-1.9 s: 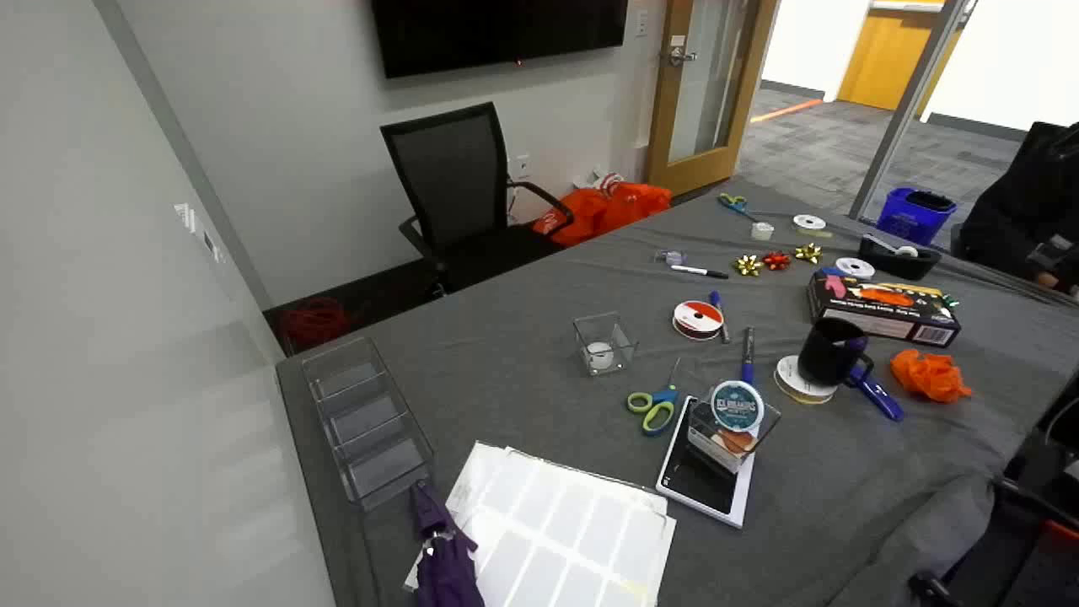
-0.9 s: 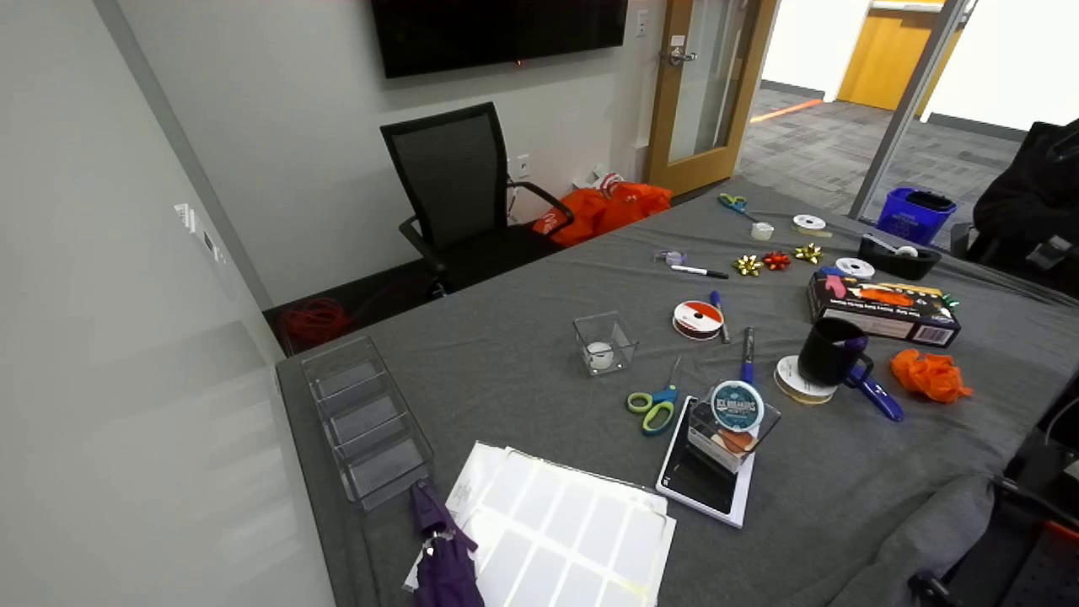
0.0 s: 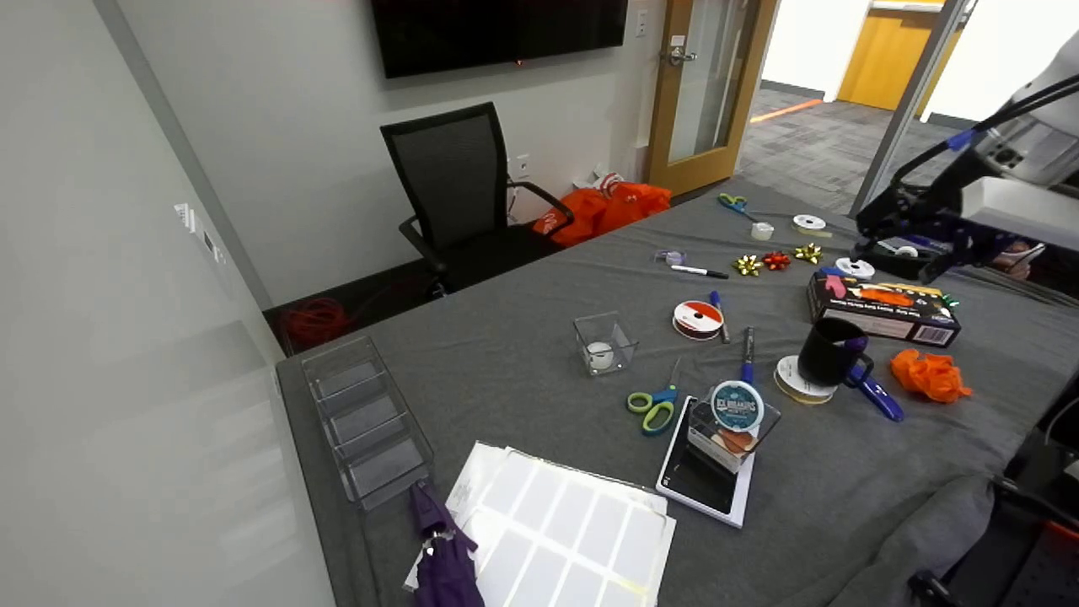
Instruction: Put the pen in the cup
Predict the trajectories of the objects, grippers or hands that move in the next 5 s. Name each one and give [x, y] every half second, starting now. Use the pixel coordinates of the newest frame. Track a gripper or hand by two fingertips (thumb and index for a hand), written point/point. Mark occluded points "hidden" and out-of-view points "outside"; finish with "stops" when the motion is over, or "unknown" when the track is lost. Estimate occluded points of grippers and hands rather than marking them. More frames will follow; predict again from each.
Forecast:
human hand: [1017, 246]/[1001, 258] outside [966, 244]/[953, 258] [997, 205]/[984, 221] [1053, 111]/[1049, 127] [1019, 157]/[1012, 173] [1012, 190]/[1002, 206] [1028, 207]/[1019, 223] [1046, 221]/[1038, 236] stops
gripper: [923, 272]/[859, 254] [871, 294]/[810, 265] [834, 297]/[782, 266] [838, 287]/[776, 270] [836, 273]/[772, 259] [826, 264]/[765, 253] [783, 288]/[732, 280] [779, 299]/[732, 295] [790, 310]/[745, 307] [783, 330]/[738, 325] [770, 339]/[734, 333]

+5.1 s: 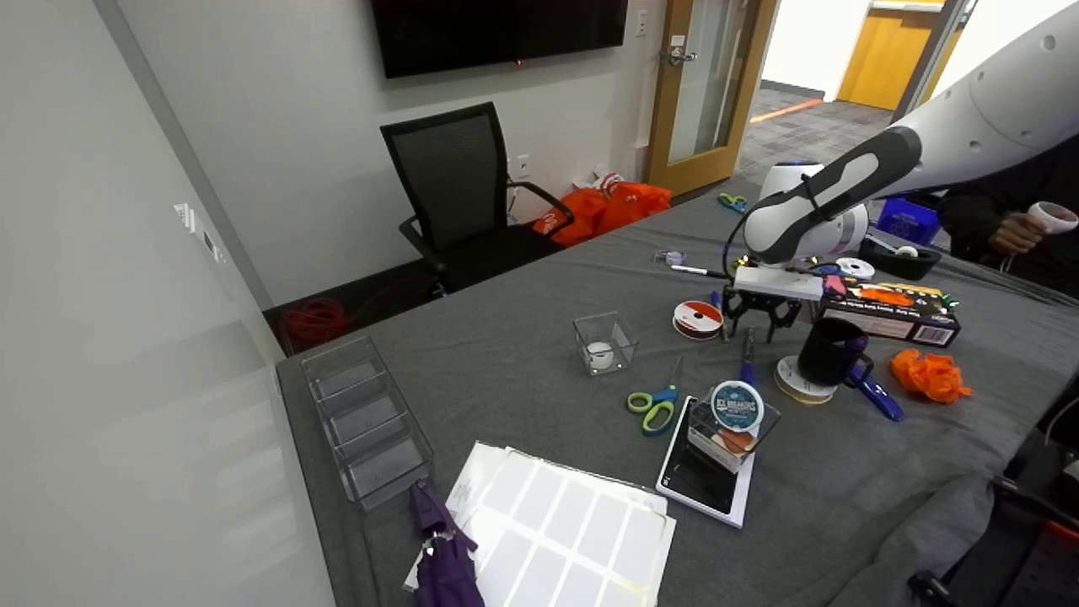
human hand: [1045, 217]/[1035, 233] [1045, 223]/[1034, 238] [1045, 225]/[1034, 241] [1047, 220]/[1037, 235] [1053, 203]/[1047, 220] [1056, 189]/[1051, 207] [1053, 204]/[1043, 222] [1045, 215]/[1031, 234] [1041, 219]/[1025, 237] [1040, 217]/[1025, 235] [1055, 182]/[1048, 199]

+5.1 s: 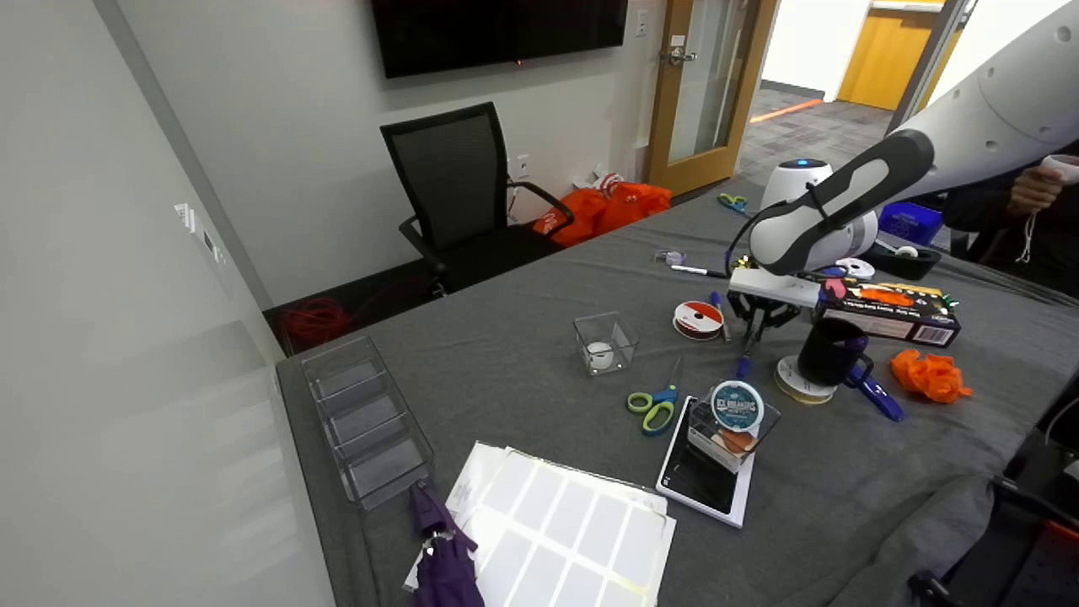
grey marker with blue cap: [745, 349] [760, 328] [786, 324] [833, 320] [862, 318] [854, 325] [846, 325] [845, 330] [846, 336] stops
human hand: [1060, 169]/[1057, 185] [1068, 156]/[1065, 173] [1075, 152]/[1074, 173] [1077, 157]/[1077, 179] [1077, 162]/[1077, 183] [1076, 168]/[1076, 190] [1076, 180]/[1076, 200] [1077, 187]/[1077, 207] [1077, 183]/[1077, 204] [1077, 175]/[1077, 194] [1077, 167]/[1077, 184]
gripper: [758, 337]/[749, 335] [769, 318]/[760, 316] [785, 317]/[775, 315] [840, 310]/[828, 309] [870, 312]/[858, 312] [850, 329]/[839, 328] [840, 322]/[829, 321] [848, 331]/[838, 330] [858, 333]/[835, 332] [872, 328]/[821, 326] [886, 324]/[828, 323]

